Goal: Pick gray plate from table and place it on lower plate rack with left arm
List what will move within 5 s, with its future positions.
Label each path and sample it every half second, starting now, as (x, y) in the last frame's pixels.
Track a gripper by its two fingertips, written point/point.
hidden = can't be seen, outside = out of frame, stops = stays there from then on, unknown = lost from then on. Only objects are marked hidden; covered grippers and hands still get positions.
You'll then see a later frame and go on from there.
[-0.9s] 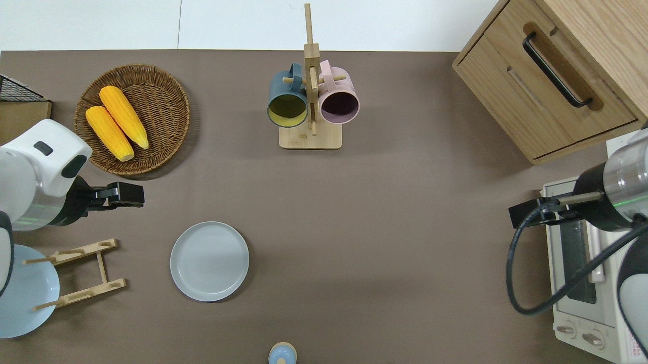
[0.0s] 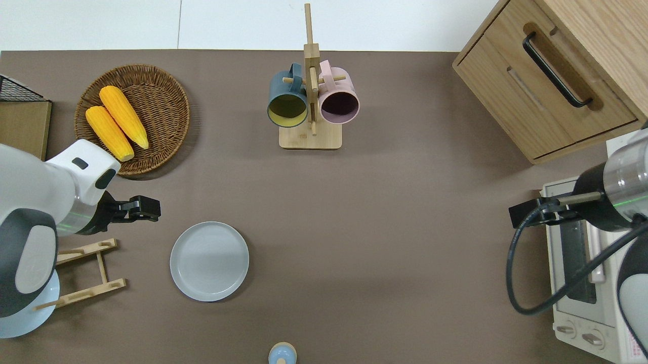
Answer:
gray plate: (210, 261) (210, 261) (210, 261) (210, 261) (210, 261) (210, 260) (208, 251) (191, 242) (157, 246) (104, 264) (70, 265)
robot's left gripper: (154, 217)/(108, 227) (170, 235)/(128, 244) (182, 248)/(143, 256) (189, 258)/(152, 266) (191, 262)/(158, 269) (180, 266)/(174, 267) (174, 259)/(173, 260) (153, 253)/(152, 254) (115, 257)/(114, 258) (60, 274)/(58, 274) (24, 277)/(21, 278)

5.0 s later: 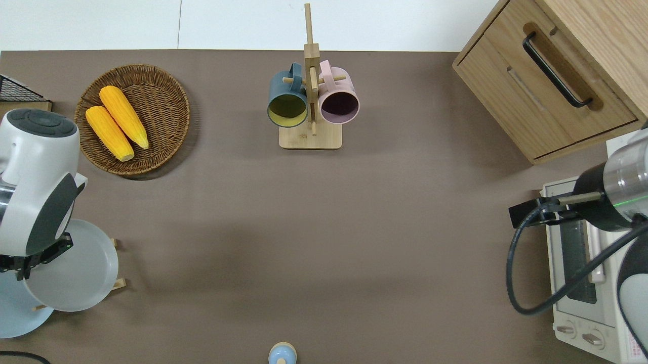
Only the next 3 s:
gray plate: (70, 265) (55, 271) (60, 272) (66, 272) (72, 273) stops
robot's left gripper: (24, 277)/(21, 278) (8, 280)/(6, 281) (28, 281)/(19, 283) (63, 273)/(20, 283) (121, 242)/(71, 257) (162, 215)/(111, 223) (156, 191)/(104, 194)

